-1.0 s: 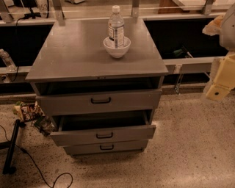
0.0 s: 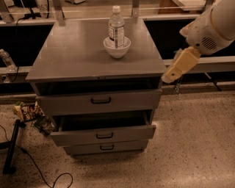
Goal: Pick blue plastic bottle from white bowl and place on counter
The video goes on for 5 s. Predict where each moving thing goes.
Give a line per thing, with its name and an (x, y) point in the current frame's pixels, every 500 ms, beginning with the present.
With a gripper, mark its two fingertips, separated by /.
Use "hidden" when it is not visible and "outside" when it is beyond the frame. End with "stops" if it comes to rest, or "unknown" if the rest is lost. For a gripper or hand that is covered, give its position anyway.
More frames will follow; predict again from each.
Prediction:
clear plastic bottle with blue label: (116, 32) (116, 32) (116, 32) (116, 32) (116, 32) (116, 32) (116, 32) (118, 30) (118, 26) (123, 17) (133, 10)
robot gripper with yellow fingers: (164, 80)/(180, 32) (151, 68)/(172, 29) (149, 66)/(173, 29) (140, 56)/(165, 24) (128, 45)/(151, 20) (120, 42)/(142, 20) (112, 40)/(132, 20) (110, 32)/(122, 21) (109, 28)/(118, 19) (115, 19)/(123, 12) (124, 11)/(132, 3)

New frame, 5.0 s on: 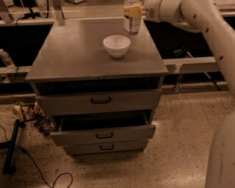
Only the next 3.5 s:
clear plastic bottle with blue label: (133, 10) (143, 15) (145, 22) (143, 30) (140, 37) (137, 42) (136, 44) (136, 45)
robot gripper with yellow fingers: (124, 11)/(132, 3) (133, 16)/(142, 7) (136, 25)/(145, 15) (134, 34)/(143, 24) (131, 40)/(140, 30) (130, 45)/(142, 33) (134, 48)/(156, 28) (138, 50)/(169, 23)

